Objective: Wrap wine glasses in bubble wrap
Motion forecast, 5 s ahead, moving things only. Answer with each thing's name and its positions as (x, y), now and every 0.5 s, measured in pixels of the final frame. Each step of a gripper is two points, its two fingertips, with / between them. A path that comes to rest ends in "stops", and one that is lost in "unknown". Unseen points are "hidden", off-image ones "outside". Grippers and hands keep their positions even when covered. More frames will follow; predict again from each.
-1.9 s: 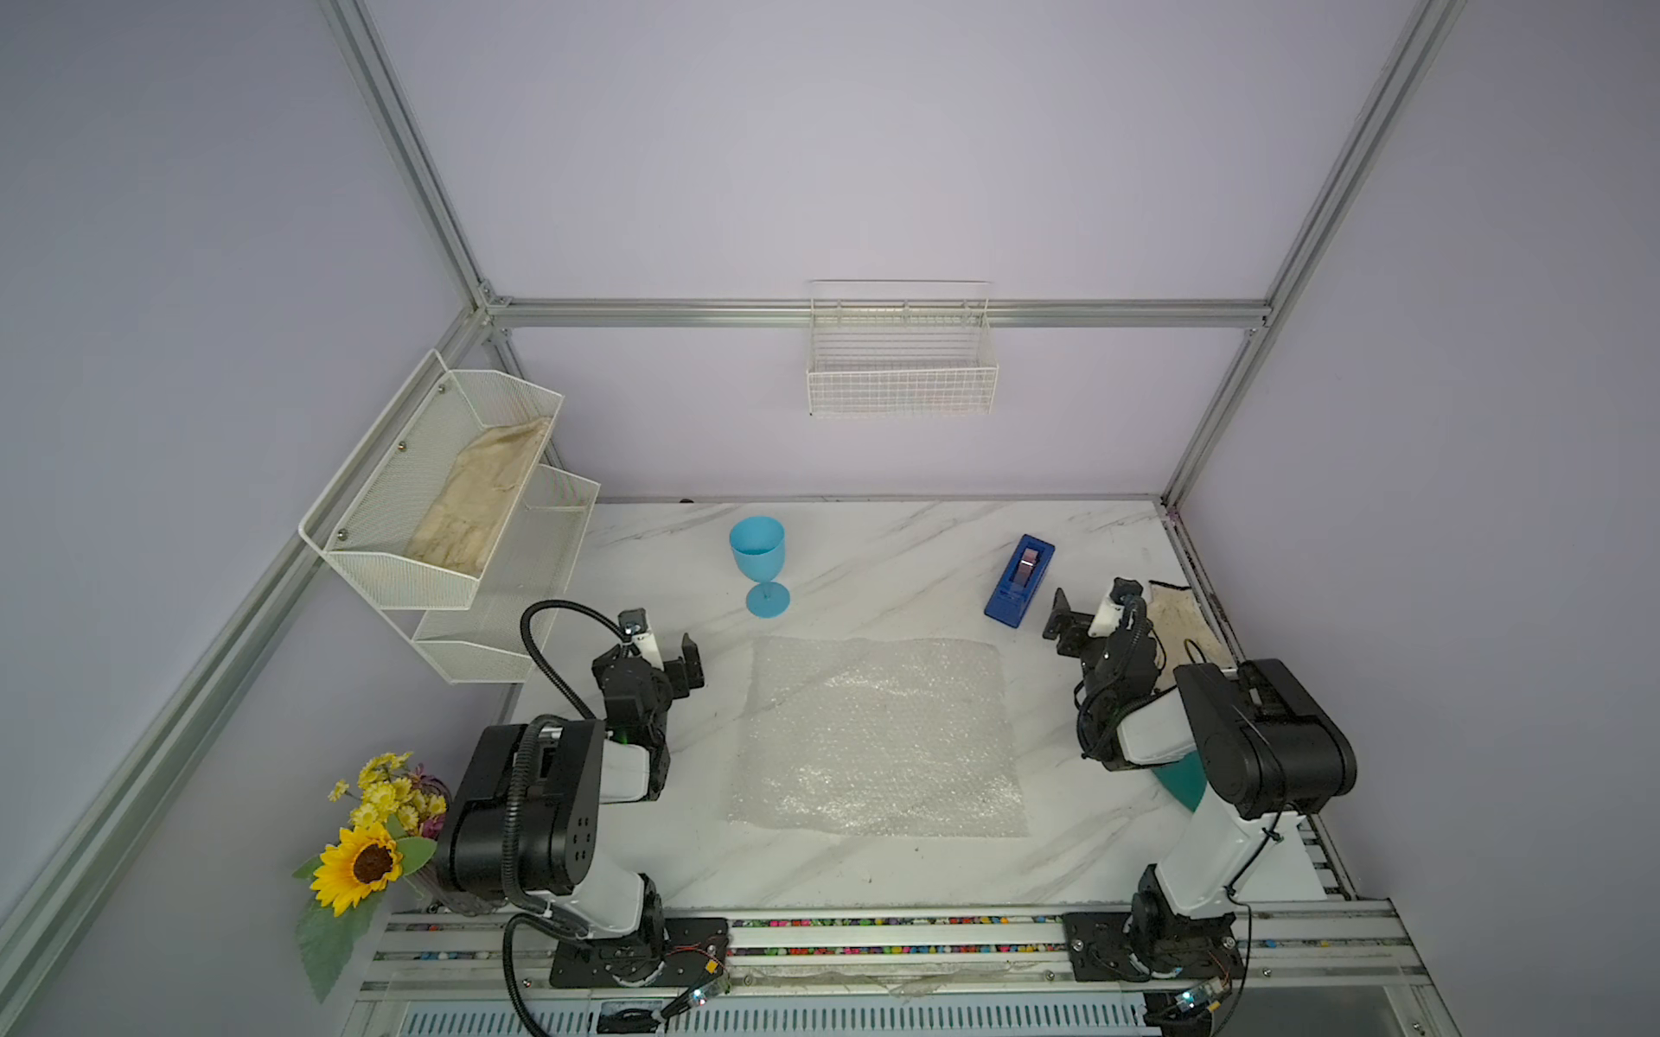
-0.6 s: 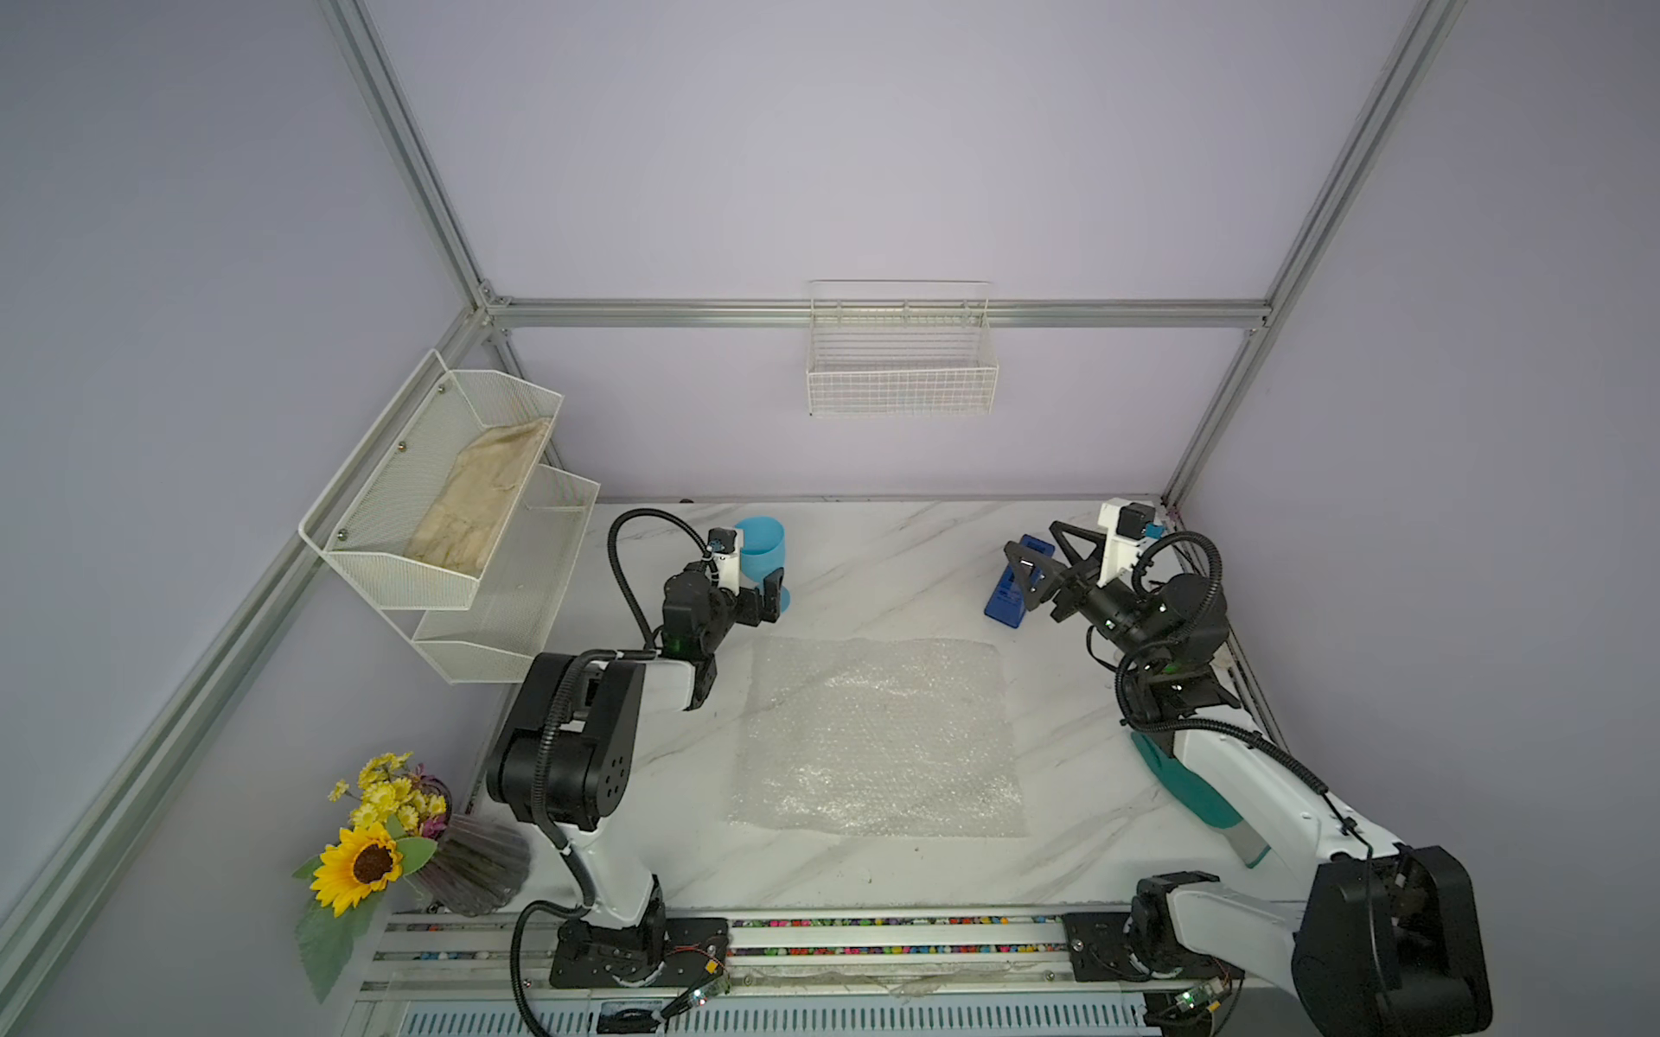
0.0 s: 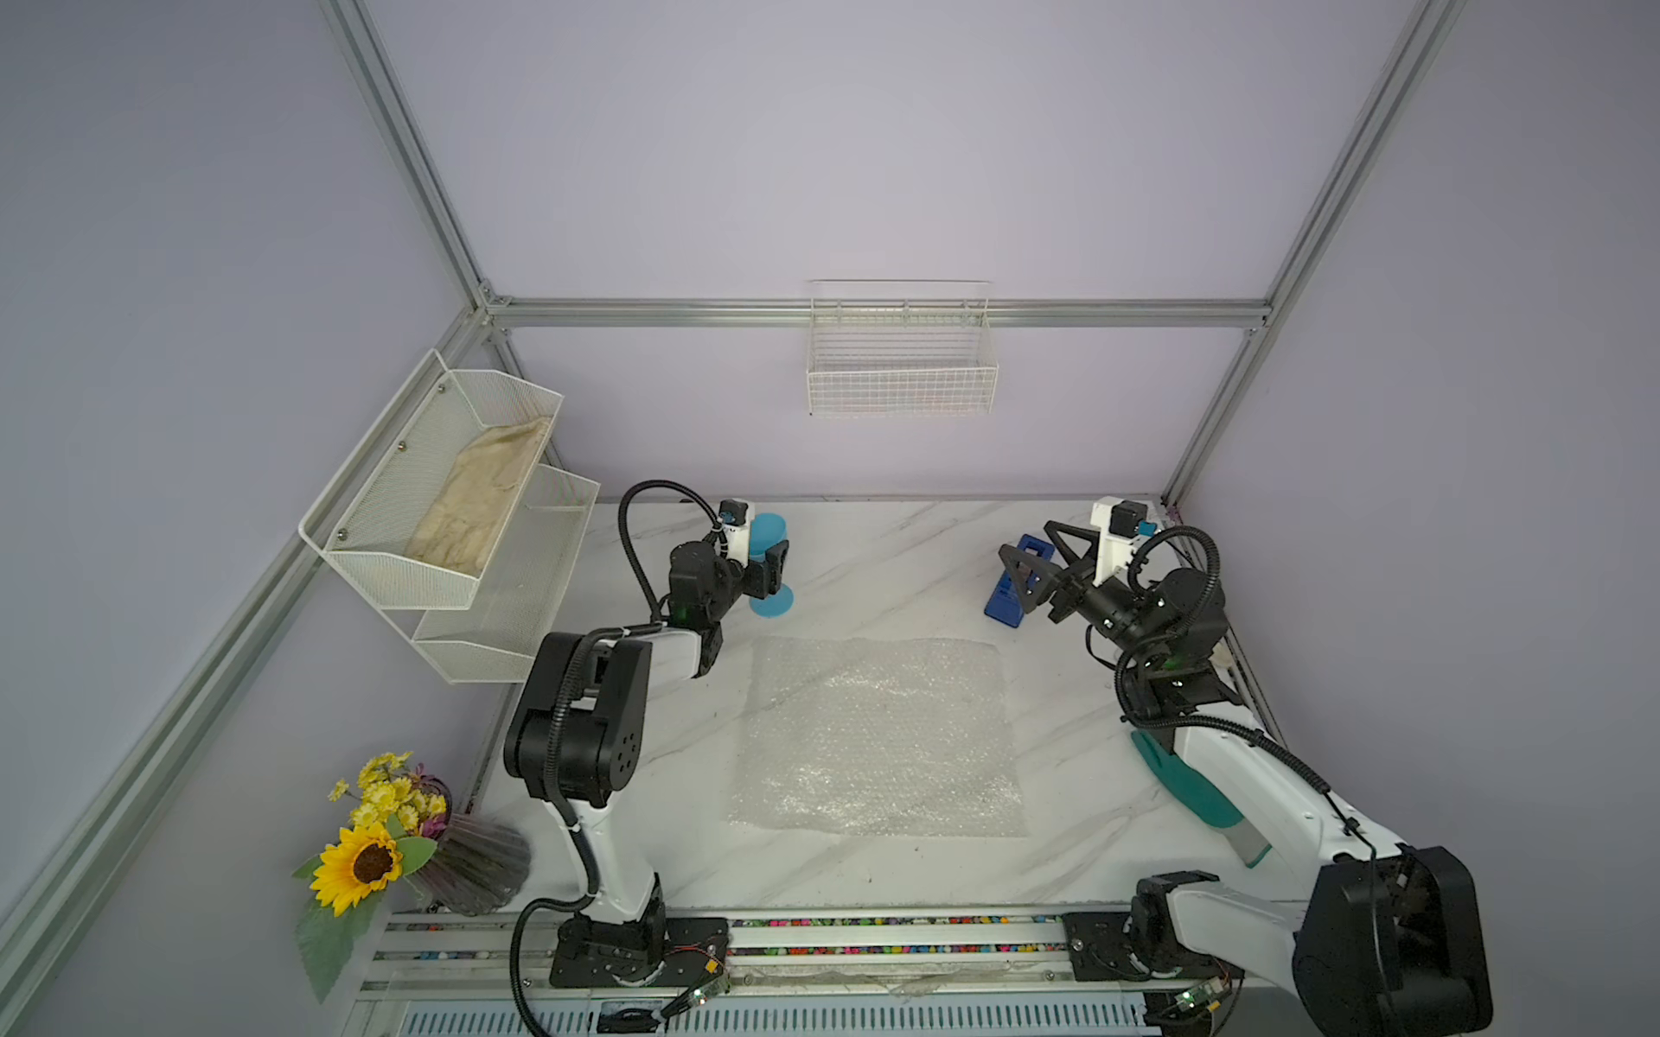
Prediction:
blue wine glass: (765, 560) (781, 570) (791, 699) (787, 725) (783, 723) (783, 720) (783, 718) (783, 718) (791, 718) (803, 718) (818, 718)
robot's left gripper: (745, 532)/(786, 544) (758, 510)/(795, 511) (780, 670)/(816, 665) (780, 694)/(814, 688) (769, 700)/(814, 690) (737, 665)/(794, 652) (717, 747)/(756, 727) (727, 763)/(756, 745) (747, 762)/(756, 756) (766, 742)/(768, 741) (788, 746)/(790, 744)
robot's right gripper: (1003, 549)/(1045, 527) (991, 536)/(1030, 515) (933, 565)/(969, 557) (920, 607)/(957, 614) (913, 620)/(951, 630) (877, 652)/(918, 661) (818, 674)/(855, 681) (813, 663)/(842, 670) (812, 665)/(835, 671) (810, 682)/(834, 689) (819, 700)/(844, 708)

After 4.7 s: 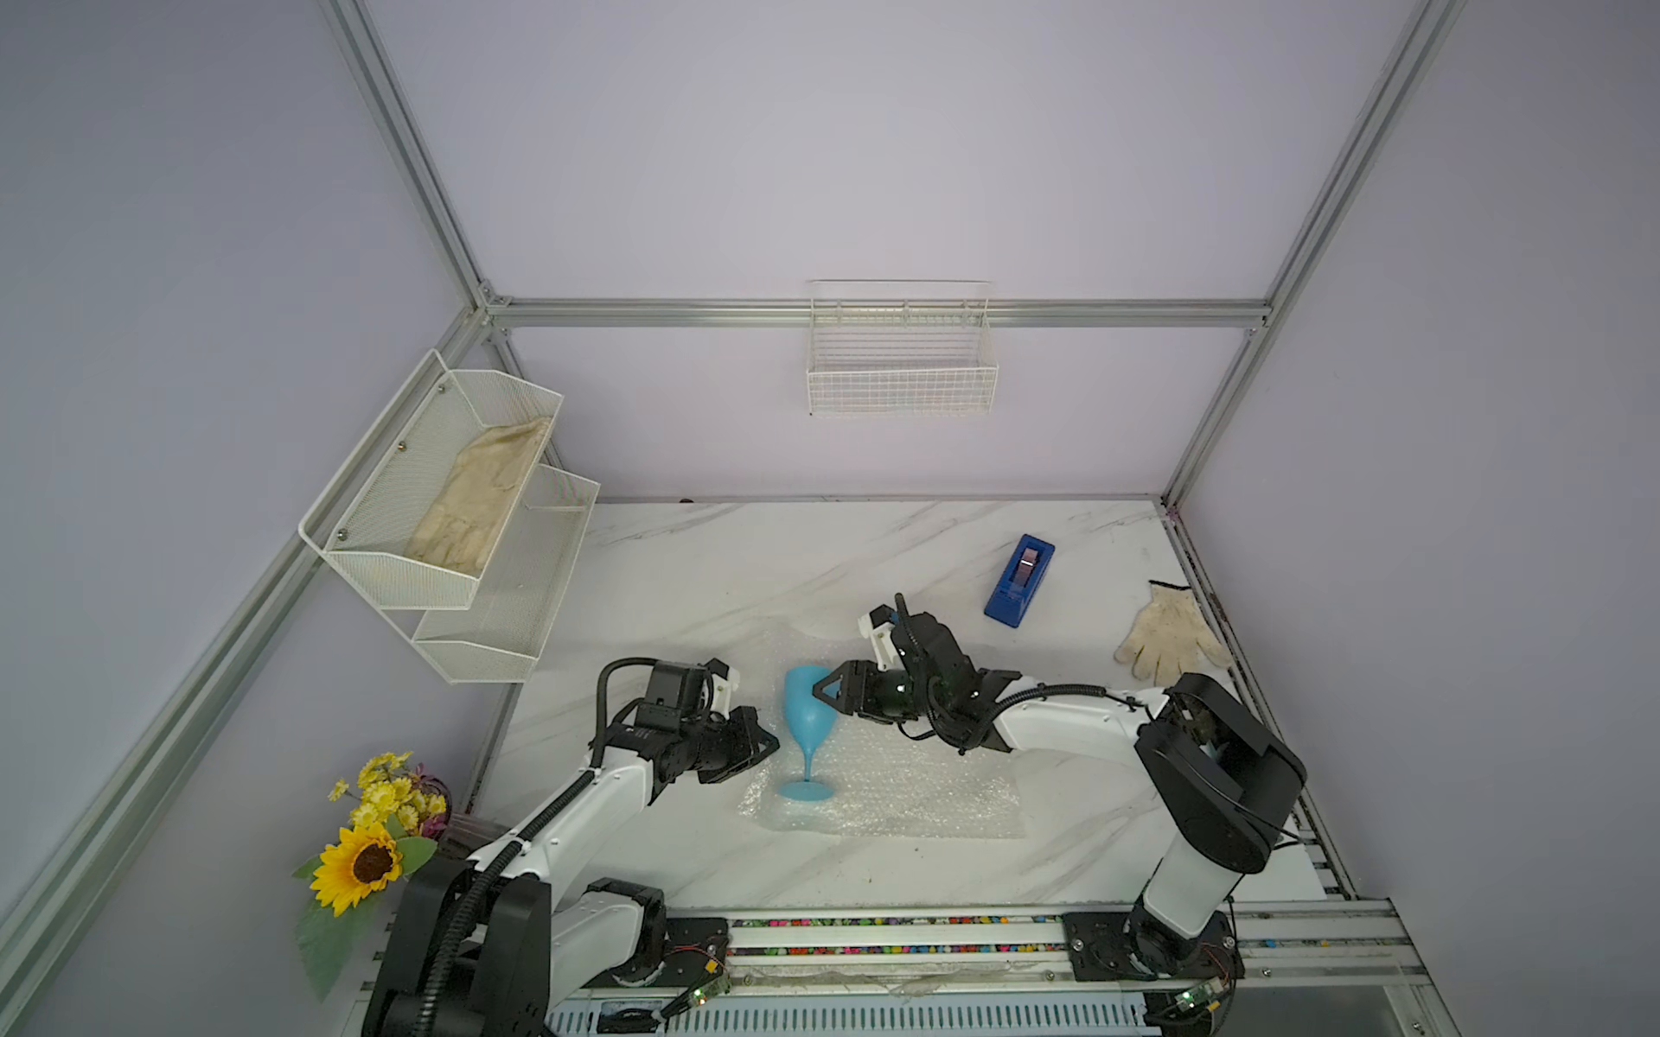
blue wine glass: (812, 718) (822, 718) (851, 718) (860, 721) (869, 723) (874, 723) (874, 723) (879, 723) (884, 727) stops
clear bubble wrap sheet: (877, 736) (884, 736) (903, 736) (913, 736) (923, 736) (926, 736) (926, 736) (923, 731) (918, 731) stops
robot's left gripper: (776, 746)/(778, 745) (800, 734)/(802, 733) (828, 734)/(830, 733) (858, 731)/(861, 730) (883, 723)/(885, 722) (890, 720)/(897, 716) (889, 722)/(902, 715) (864, 700)/(896, 690) (830, 703)/(885, 689) (843, 701)/(894, 686) (850, 700)/(901, 689)
robot's right gripper: (814, 690)/(837, 698) (821, 700)/(847, 708) (847, 688)/(875, 700) (864, 682)/(890, 695) (865, 681)/(891, 691) (871, 682)/(896, 690) (884, 689)/(886, 689) (902, 712)/(905, 712) stops

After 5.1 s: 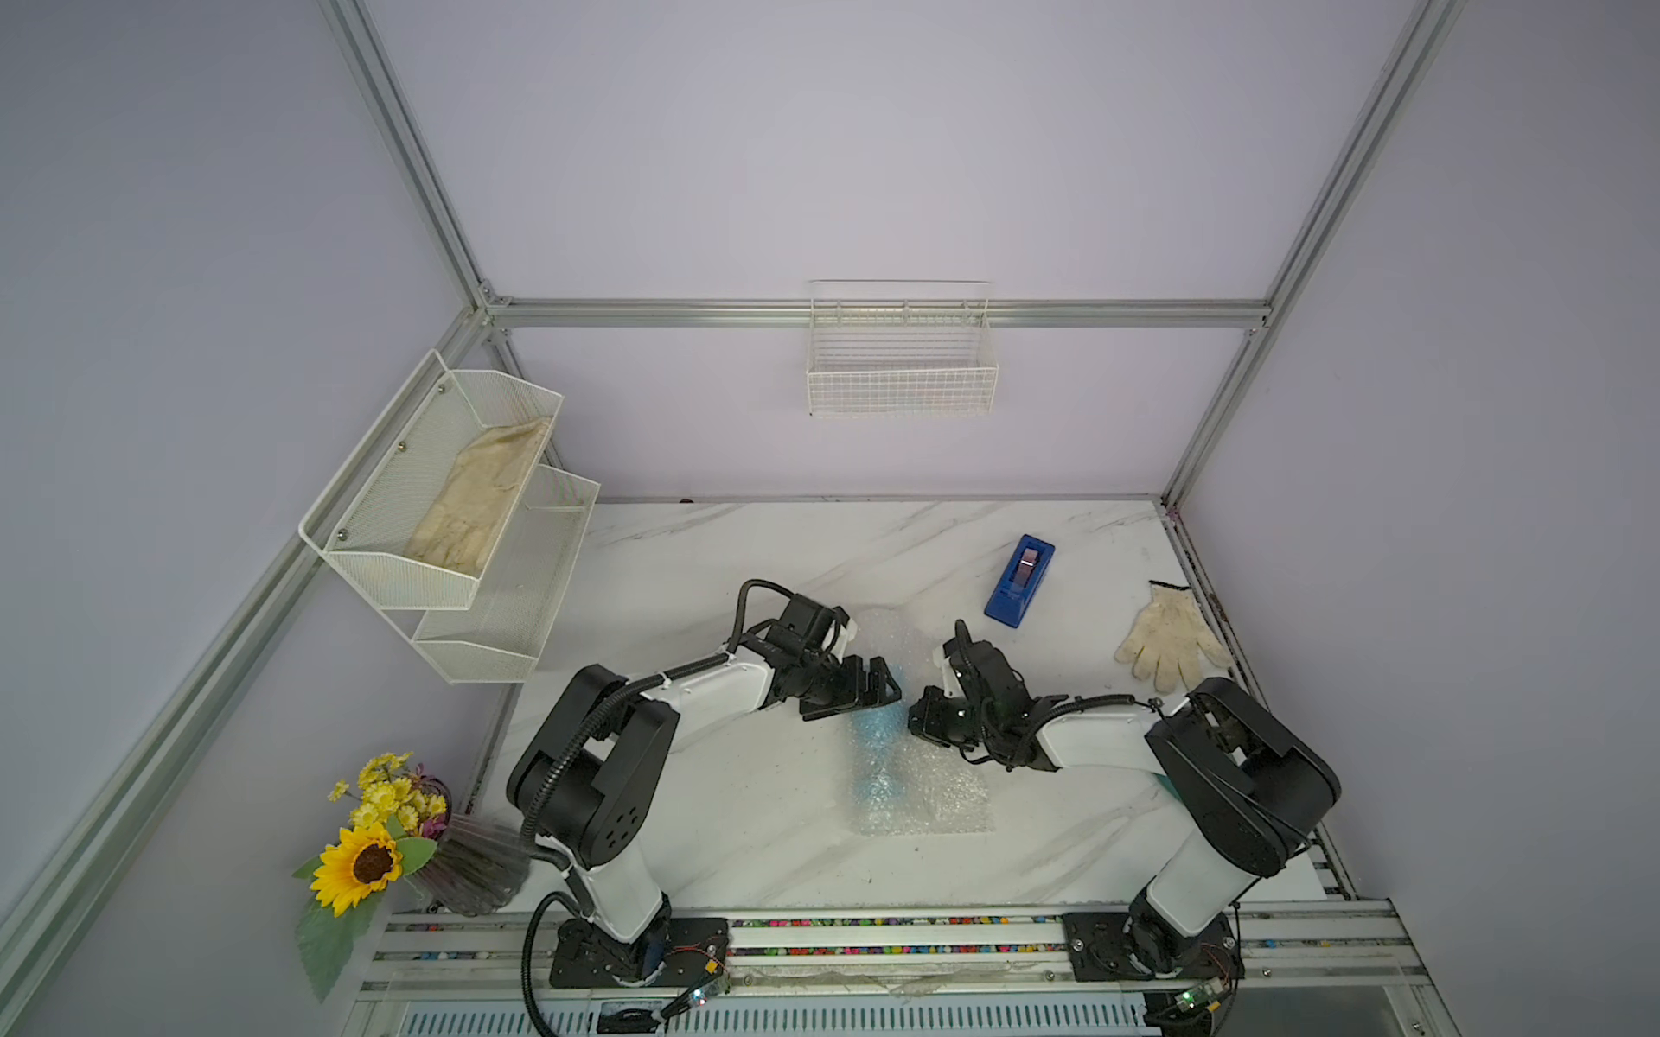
blue wine glass: (879, 739) (875, 741) (863, 740) (847, 737) (807, 736) (788, 736) (795, 740) (807, 749) (814, 756) (816, 763) (820, 771)
clear bubble wrap sheet: (905, 734) (897, 736) (882, 738) (861, 735) (820, 736) (799, 740) (801, 743) (810, 755) (816, 764) stops
robot's left gripper: (849, 707)/(900, 696) (852, 704)/(898, 697) (841, 696)/(882, 693) (830, 688)/(873, 695) (798, 683)/(838, 702) (763, 686)/(807, 716) (777, 692)/(832, 718) (796, 702)/(859, 719) (807, 704)/(873, 716) (800, 718)/(866, 725) (810, 731)/(877, 734)
robot's right gripper: (901, 719)/(904, 719) (895, 720)/(897, 721) (894, 715)/(906, 720) (914, 703)/(925, 708) (929, 707)/(941, 713) (932, 706)/(944, 712) (932, 706)/(944, 713) (921, 707)/(933, 714) (899, 715)/(911, 726) stops

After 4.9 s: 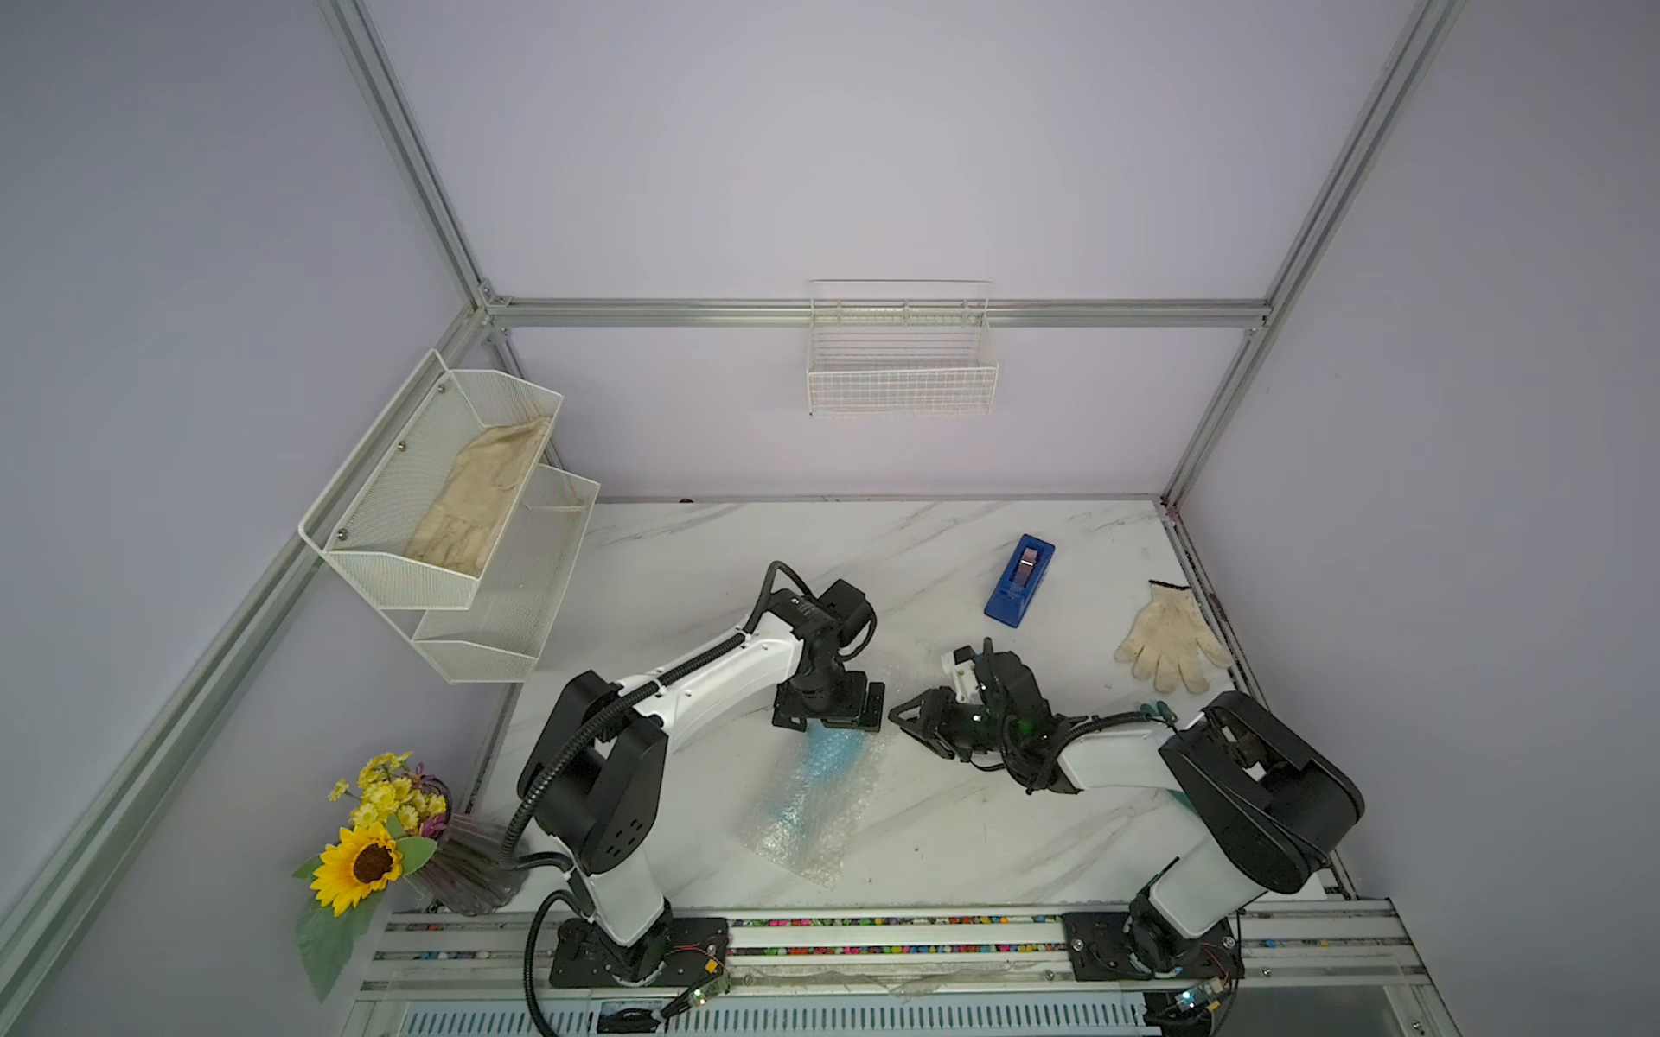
blue wine glass: (820, 770) (822, 775) (820, 780) (826, 770) (807, 759) (787, 759) (787, 758) (798, 751) (813, 739) (827, 726) (839, 719)
clear bubble wrap sheet: (822, 773) (825, 775) (825, 778) (827, 773) (811, 762) (792, 755) (792, 751) (803, 743) (817, 733) (830, 722) (839, 719)
robot's left gripper: (809, 729)/(875, 732) (810, 735)/(876, 736) (793, 750)/(855, 755) (801, 769)/(859, 774) (785, 762)/(831, 767) (759, 735)/(806, 747) (759, 729)/(808, 743) (780, 723)/(828, 729) (783, 728)/(830, 729) (804, 730)/(848, 726) (831, 731)/(870, 723)
robot's right gripper: (891, 715)/(903, 727) (890, 710)/(903, 722) (874, 718)/(888, 730) (875, 722)/(889, 734) (887, 709)/(901, 721) (896, 703)/(910, 715) (873, 711)/(886, 723) (846, 712)/(858, 722) (843, 714)/(850, 721) (850, 705)/(851, 706) (868, 701)/(870, 703)

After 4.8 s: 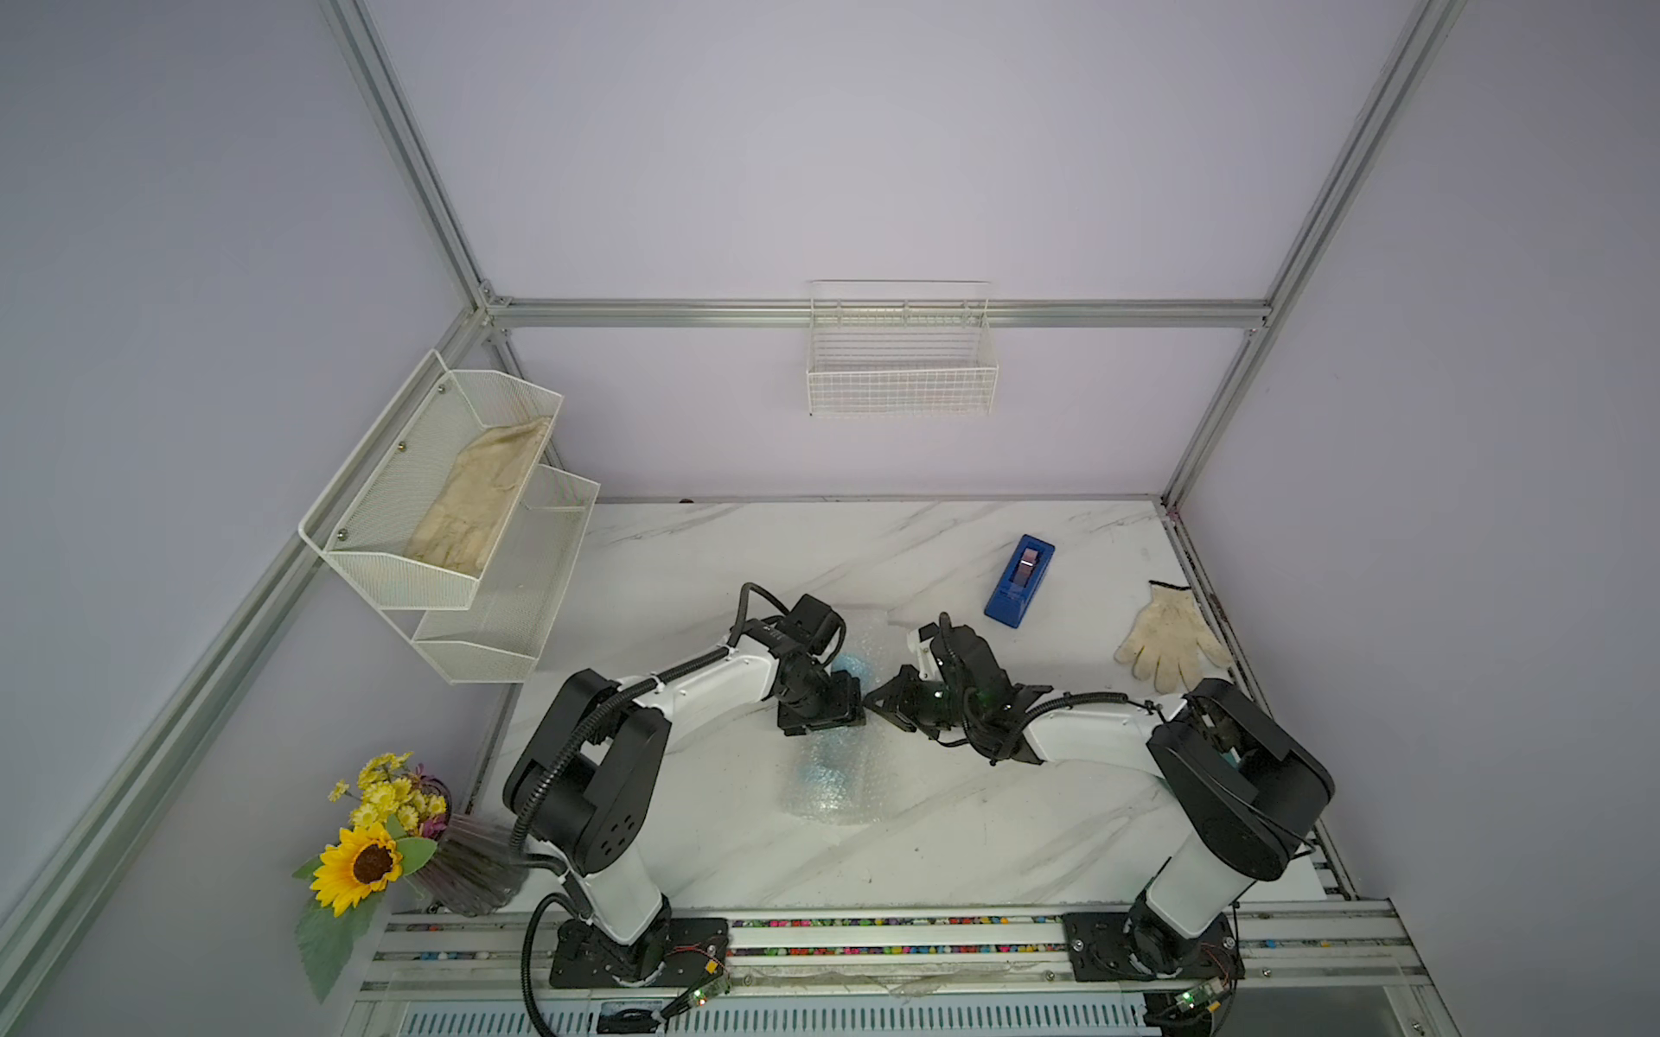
clear bubble wrap sheet: (838, 718) (842, 721) (846, 723) (846, 725) (846, 726) (849, 729) (853, 734) (862, 732) stops
robot's left gripper: (824, 730)/(865, 722) (822, 733)/(878, 720) (826, 736)/(880, 722) (825, 745)/(879, 732) (827, 747)/(870, 737) (830, 744)/(862, 739) (845, 748)/(874, 747) (863, 744)/(888, 744) stops
robot's right gripper: (863, 701)/(865, 702) (871, 699)/(873, 701) (869, 699)/(870, 700) (857, 700)/(859, 701) (858, 703)/(859, 705) (861, 692)/(872, 703) (920, 652)/(935, 667) (916, 684)/(929, 694) (887, 699)/(898, 708) stops

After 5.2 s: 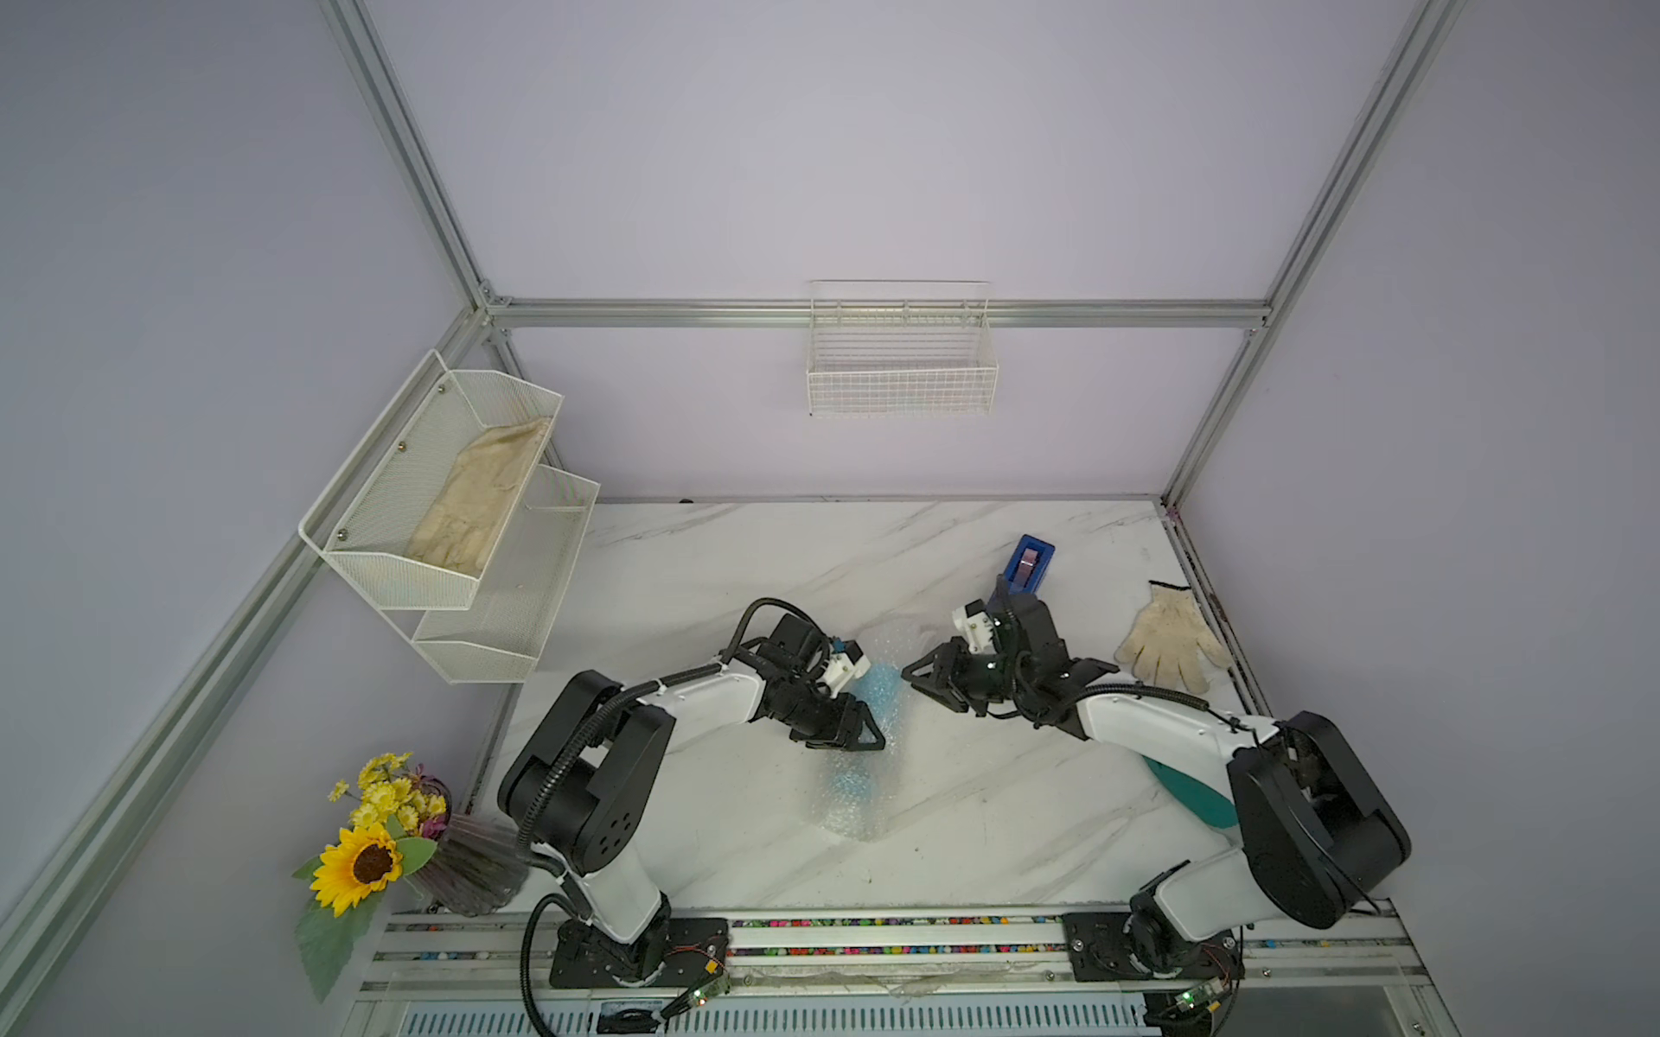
robot's right gripper: (905, 671)/(915, 682) (1006, 584)/(1017, 596) (1021, 592)/(1033, 605) (1014, 577)/(1025, 590) (1008, 576)/(1018, 587) (1007, 576)/(1013, 584) (1011, 581)/(1013, 582) (1014, 574)/(1015, 576) (1011, 596)/(1012, 597) (996, 616)/(996, 618) (994, 635)/(995, 637)

